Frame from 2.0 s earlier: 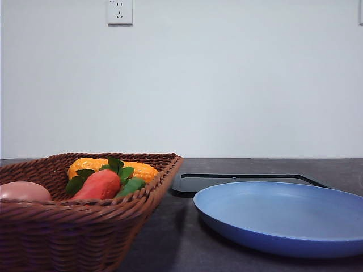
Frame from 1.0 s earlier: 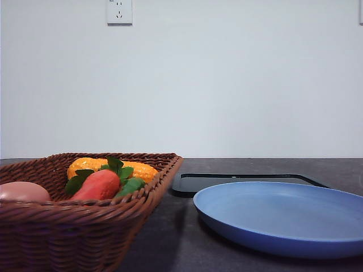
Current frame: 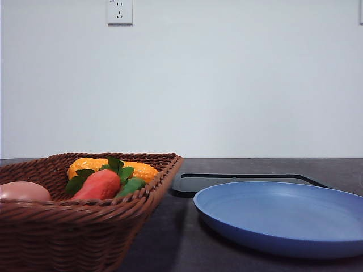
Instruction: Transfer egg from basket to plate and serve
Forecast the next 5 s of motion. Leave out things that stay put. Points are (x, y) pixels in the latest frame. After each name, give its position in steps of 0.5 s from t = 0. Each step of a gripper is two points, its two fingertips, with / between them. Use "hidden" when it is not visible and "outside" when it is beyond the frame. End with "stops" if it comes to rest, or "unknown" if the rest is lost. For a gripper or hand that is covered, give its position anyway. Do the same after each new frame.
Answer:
brown egg: (22, 200) (22, 200) (22, 200) (22, 200) (22, 200) (22, 200) (22, 200) (82, 137) (158, 58) (286, 73) (282, 112)
blue plate: (292, 219) (292, 219) (292, 219) (292, 211) (302, 159) (306, 144) (306, 144) (299, 135) (291, 125) (284, 131) (285, 136)
left gripper: outside outside (29, 87)/(3, 110) (34, 83)/(3, 112) (33, 114)/(5, 129) (30, 193)/(3, 191) (28, 212)/(12, 204) (92, 140)/(68, 137) (176, 49)/(137, 53) (314, 57)/(259, 76) (311, 104)/(258, 113)
right gripper: outside outside (357, 214)/(362, 236) (362, 198)/(362, 212) outside outside outside outside outside outside outside

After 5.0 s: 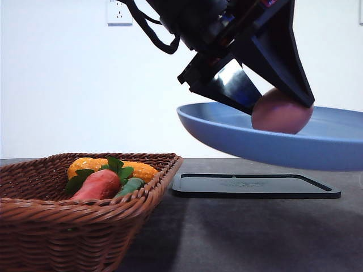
brown egg: (282, 112) (293, 123) (335, 150) (295, 146) (272, 165) (278, 169) (277, 169) (274, 169) stops
blue plate: (285, 136) (287, 145) (282, 164) (264, 152) (248, 169) (249, 175) stops
left gripper: (311, 104)/(258, 113) (311, 79)/(265, 99) (292, 14)/(252, 48) outside outside outside outside outside (16, 26)/(0, 42) outside outside
right gripper: outside outside outside (320, 149)/(326, 154) (293, 167)/(299, 172) (291, 166)/(305, 177) outside outside outside outside outside

